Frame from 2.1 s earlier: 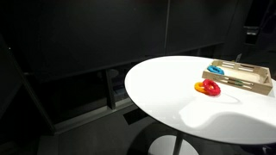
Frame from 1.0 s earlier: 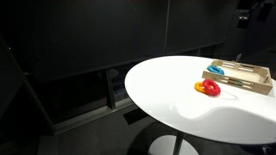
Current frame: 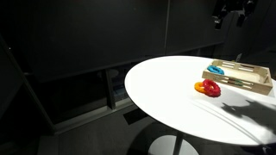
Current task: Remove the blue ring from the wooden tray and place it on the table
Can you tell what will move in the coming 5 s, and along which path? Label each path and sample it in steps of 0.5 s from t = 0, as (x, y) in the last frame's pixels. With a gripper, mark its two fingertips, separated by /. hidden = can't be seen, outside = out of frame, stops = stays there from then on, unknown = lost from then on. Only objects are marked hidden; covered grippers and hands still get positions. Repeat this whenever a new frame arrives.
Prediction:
gripper: (239, 28)/(219, 29) (234, 31)/(219, 33) (234, 31)/(219, 33) (233, 32)/(218, 33) (229, 41)/(214, 40) (224, 51)/(209, 51) (227, 56)/(212, 56) (225, 60)/(210, 61) (220, 63)/(206, 64) (219, 65)/(205, 67) (218, 68)/(204, 69)

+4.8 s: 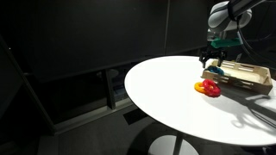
blue ring: (216, 70) (216, 70) (216, 70) (216, 70) (214, 70) (213, 67) (211, 63) (208, 68) (206, 73) (200, 76) (196, 78)
gripper: (218, 67)/(204, 68) (217, 68)/(204, 69) (216, 68)/(205, 69) (214, 68)/(205, 69) (212, 68)/(207, 68) (210, 65)/(206, 66) (208, 59)/(203, 60) (204, 65)/(200, 65) (203, 70)/(198, 71) (207, 72)/(198, 74) (214, 69)/(199, 72)

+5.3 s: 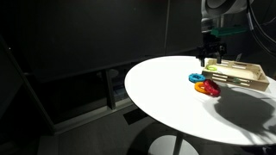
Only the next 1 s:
gripper: (219, 64)/(204, 66) (225, 49)/(209, 51) (243, 30)/(226, 32)

